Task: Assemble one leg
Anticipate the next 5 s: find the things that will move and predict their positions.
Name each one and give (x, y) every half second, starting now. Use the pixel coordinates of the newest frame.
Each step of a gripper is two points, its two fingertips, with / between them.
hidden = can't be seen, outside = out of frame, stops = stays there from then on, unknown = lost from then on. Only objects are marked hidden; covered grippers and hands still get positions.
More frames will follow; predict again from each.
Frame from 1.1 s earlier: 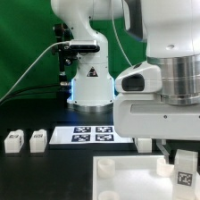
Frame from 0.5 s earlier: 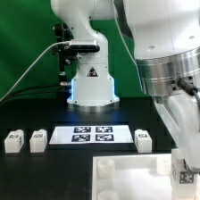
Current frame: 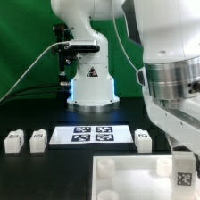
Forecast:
white square tabletop: (146, 182) (146, 183) (146, 183) (147, 182) (147, 180) (146, 182) (147, 183) (146, 183) (146, 182) (145, 177) (145, 172)
robot gripper: (178, 158)/(198, 177) (166, 163)/(198, 172) (161, 166)/(198, 168) (168, 165)/(195, 171) (178, 164)/(189, 175) (183, 165)/(184, 177) (168, 160)/(197, 179) (160, 165)/(198, 174) (162, 168)/(197, 170) (171, 168)/(189, 174) (181, 168)/(181, 178)

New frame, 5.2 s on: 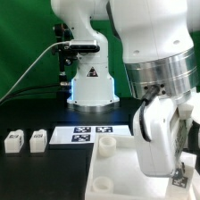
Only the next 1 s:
white table leg with marker tags: (181, 179) (178, 179) (174, 178)
white square tabletop: (144, 170) (142, 175) (140, 180)
robot gripper: (184, 168)/(178, 179) (191, 155)/(187, 167) (197, 143)/(196, 154)

